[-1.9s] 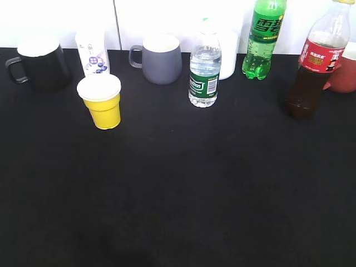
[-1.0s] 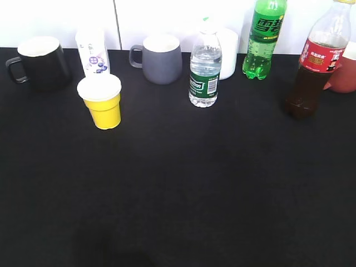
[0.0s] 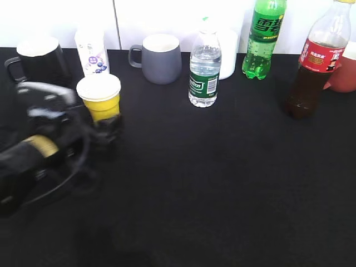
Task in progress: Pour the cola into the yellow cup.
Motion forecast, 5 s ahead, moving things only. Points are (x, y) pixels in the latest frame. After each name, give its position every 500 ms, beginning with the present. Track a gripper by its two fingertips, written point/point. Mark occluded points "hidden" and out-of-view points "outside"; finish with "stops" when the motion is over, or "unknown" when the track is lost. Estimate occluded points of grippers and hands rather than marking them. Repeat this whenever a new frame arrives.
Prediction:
yellow cup: (102, 102) (114, 99) (150, 110) (158, 114) (160, 116) (160, 116) (160, 116) (171, 115) (187, 115) (223, 98) (240, 99)
cola bottle with red label: (319, 60) (319, 60) (319, 60) (319, 60) (319, 60) (319, 60) (319, 60) (322, 55) (326, 47) (332, 34) (329, 33)
robot's left gripper: (89, 113)/(119, 119) (117, 108)/(135, 114) (167, 119)/(177, 135) (179, 125)/(188, 143) (179, 124)/(188, 142) (179, 124)/(188, 142) (179, 124)/(188, 142) (179, 124)/(188, 142) (179, 124)/(188, 142) (234, 103)/(249, 122) (247, 116)/(263, 136)
robot's right gripper: outside outside outside outside outside (317, 111)/(349, 109) (294, 84)/(322, 80) (292, 71)/(319, 66) (292, 72)/(316, 67) (301, 38)/(329, 15) (307, 43)/(325, 6)

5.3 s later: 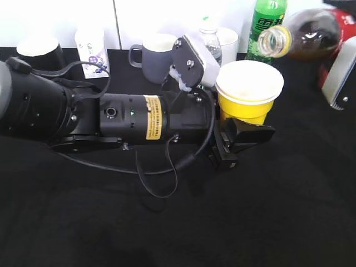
yellow cup: (246, 103) (246, 103) (246, 103) (246, 103) (188, 89) (126, 74) (108, 81) (106, 86) stops
cola bottle with red label: (326, 33) (327, 33) (327, 32) (328, 31) (328, 33) (328, 34) (328, 34) (329, 35) (318, 50) (309, 60) (308, 60)
robot's left gripper: (251, 114)/(267, 134) (251, 114)/(267, 134) (251, 114)/(267, 134) (250, 114)/(266, 135) (222, 99)/(236, 116) (126, 82)/(139, 91) (113, 92)/(128, 97) (110, 93)/(131, 101) (90, 108)/(114, 116) (79, 98)/(103, 108) (72, 113)/(96, 119)
robot's right gripper: (316, 37)/(330, 1) (322, 34)/outside (325, 32)/outside (319, 35)/outside (300, 27)/(326, 19) (300, 26)/(326, 19) (300, 26)/(326, 19) (300, 26)/(326, 19) (298, 56)/(323, 52) (280, 70)/(303, 64) (298, 108)/(329, 108)

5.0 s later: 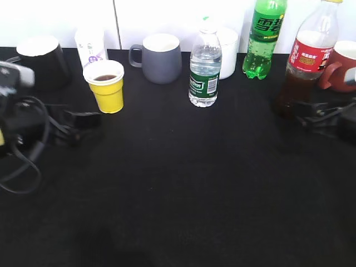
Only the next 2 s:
robot's left gripper: (72, 113)/(96, 119) (3, 64)/(37, 69) outside stops
robot's right gripper: (298, 108)/(329, 108) (338, 64)/outside outside stops

